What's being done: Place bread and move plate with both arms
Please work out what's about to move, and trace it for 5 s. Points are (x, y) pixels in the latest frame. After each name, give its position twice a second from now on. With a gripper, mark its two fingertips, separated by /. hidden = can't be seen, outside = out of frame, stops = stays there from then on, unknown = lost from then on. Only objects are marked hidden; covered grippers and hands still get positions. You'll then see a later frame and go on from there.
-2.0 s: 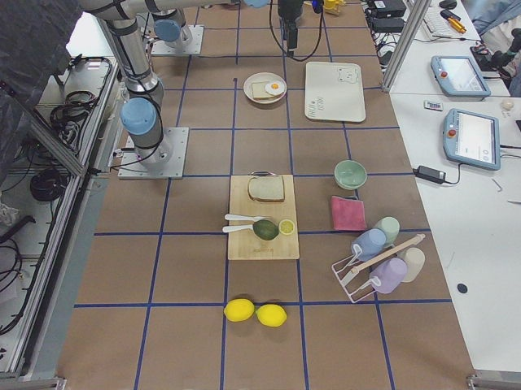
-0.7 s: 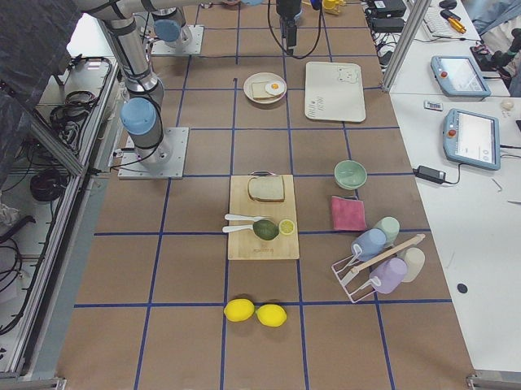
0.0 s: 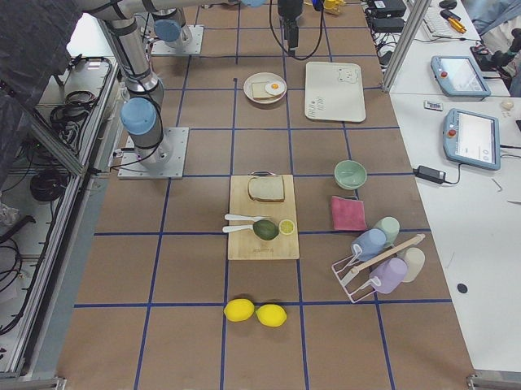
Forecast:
left gripper: (292, 55)/(292, 51) (293, 57)/(293, 53) (290, 86)/(290, 81) (286, 119)/(286, 114) (283, 152)/(283, 147) (276, 164)/(276, 158) (271, 174)/(271, 168) (268, 178)/(268, 172) (265, 180)/(265, 175) stops

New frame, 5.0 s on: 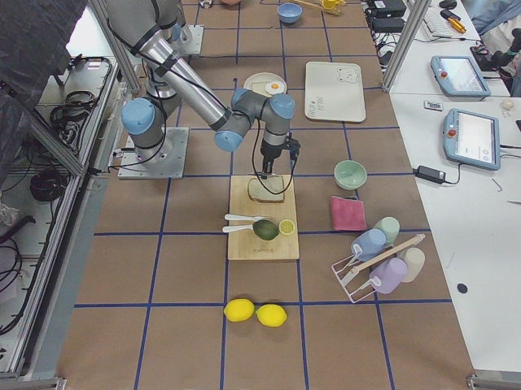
plain bread slice: (266, 188) (265, 172) (265, 151) (266, 121) (267, 91) (268, 82) (269, 83) stops
left gripper: (265, 179)/(265, 176) (264, 159)/(264, 157) (264, 137)/(264, 135) (265, 108)/(265, 106) (265, 78)/(265, 76) (266, 70)/(266, 67) (270, 72)/(270, 68) (277, 74)/(277, 70) (284, 76)/(284, 71) (289, 71)/(289, 66) (292, 68)/(292, 63)

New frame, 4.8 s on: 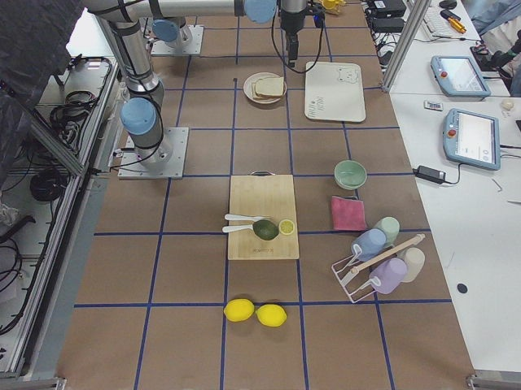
plain bread slice: (269, 86) (269, 86) (269, 86) (272, 86) (274, 86) (279, 85) (299, 81) (318, 76) (336, 75) (342, 83) (343, 84)
round cream plate: (265, 88) (265, 88) (265, 88) (267, 87) (270, 86) (274, 85) (293, 81) (312, 77) (329, 76) (336, 84) (337, 86)
bread slice with fried egg: (265, 89) (265, 89) (265, 89) (267, 89) (269, 89) (273, 88) (292, 84) (312, 80) (328, 79) (334, 86) (335, 87)
right gripper: outside outside (274, 67)/(274, 63) (274, 69)/(274, 65) (275, 70)/(275, 66) (277, 70)/(277, 67) (295, 67)/(295, 64) (313, 64)/(313, 60) (330, 63)/(330, 60) (336, 70)/(336, 67) outside

